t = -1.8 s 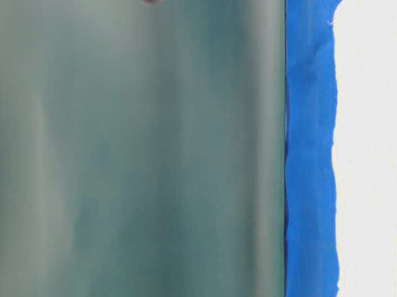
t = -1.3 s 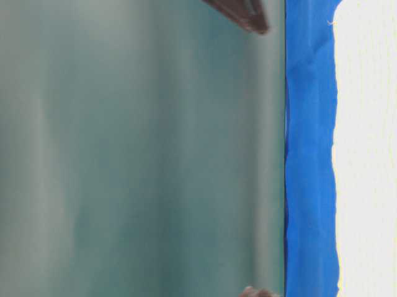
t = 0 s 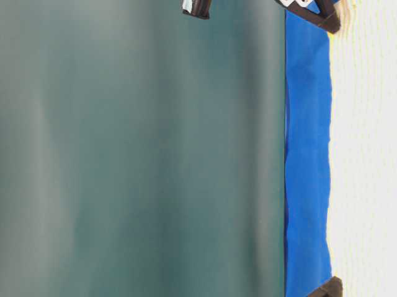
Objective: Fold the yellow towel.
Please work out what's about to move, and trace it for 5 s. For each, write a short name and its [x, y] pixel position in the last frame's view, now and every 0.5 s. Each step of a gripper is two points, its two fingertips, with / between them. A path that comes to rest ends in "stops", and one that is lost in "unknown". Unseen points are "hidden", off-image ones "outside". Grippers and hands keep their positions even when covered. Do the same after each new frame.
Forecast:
yellow striped towel: [365, 148] [361, 147] [356, 147] [355, 148] [377, 131] [385, 128] [391, 142] [391, 142] [391, 142] [391, 142] [390, 137]
right gripper: [336, 30]/[336, 28] [316, 30]/[318, 29] [305, 27]/[306, 25] [316, 11]/[318, 9] outside outside outside outside outside outside outside
left gripper: [338, 280]/[336, 279] [331, 284]/[328, 283] [325, 288]/[322, 286] outside outside outside outside outside outside outside outside

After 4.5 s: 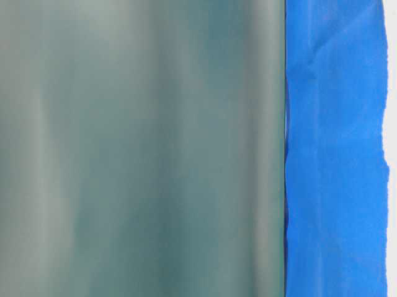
yellow striped towel: [391, 142] [390, 137] [373, 139] [352, 143] [322, 161] [304, 150] [301, 66] [294, 40] [307, 57] [333, 102] [353, 131]
right gripper: outside outside outside [272, 2]/[274, 1] [237, 38]/[239, 36] [220, 75]/[222, 73] [212, 90]/[214, 87] [224, 62]/[226, 60] [236, 80]/[238, 77] [248, 126]/[250, 123] [265, 158]/[267, 154]
left gripper: outside outside outside outside [258, 291]/[254, 289] [244, 177]/[237, 173] [234, 28]/[228, 25] outside outside outside [395, 155]/[394, 152]

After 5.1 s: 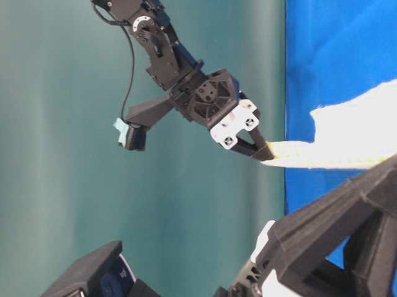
yellow striped towel: [354, 131] [355, 141] [357, 151] [357, 155] [357, 155] [357, 155] [357, 155] [357, 155] [351, 155] [342, 156] [334, 156]
right gripper: [269, 158]/[271, 155] [257, 136]/[258, 133] [246, 113]/[245, 110] [238, 94]/[235, 93] [238, 90]/[235, 90] [283, 109]/[280, 108] [315, 117]/[312, 115] [319, 115]/[318, 112] [307, 113]/[307, 110] [292, 112]/[293, 108] [277, 110]/[279, 107]
left gripper: [396, 160]/[396, 156] [352, 203]/[347, 192] [308, 246]/[298, 229] [270, 256]/[260, 243] [248, 236]/[242, 232] [283, 204]/[279, 203] [314, 188]/[310, 187] [317, 190]/[313, 188] [304, 196]/[300, 194] [288, 203]/[284, 201] [272, 209]/[269, 207]

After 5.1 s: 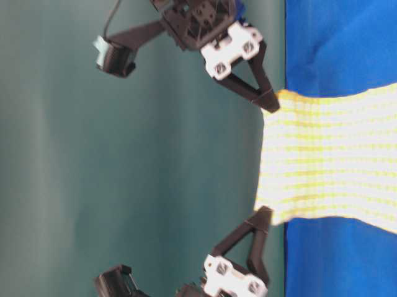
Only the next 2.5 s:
yellow striped towel: [332, 157] [356, 156] [380, 155] [385, 155] stops
right gripper: [274, 110]/[276, 106] [329, 92]/[329, 89] [384, 74]/[381, 71] [396, 69]/[396, 65] [386, 77]/[396, 52] outside
left gripper: [269, 210]/[265, 209] [327, 234]/[324, 232] [385, 258]/[383, 256] [396, 264]/[394, 262] [387, 261]/[381, 254] outside

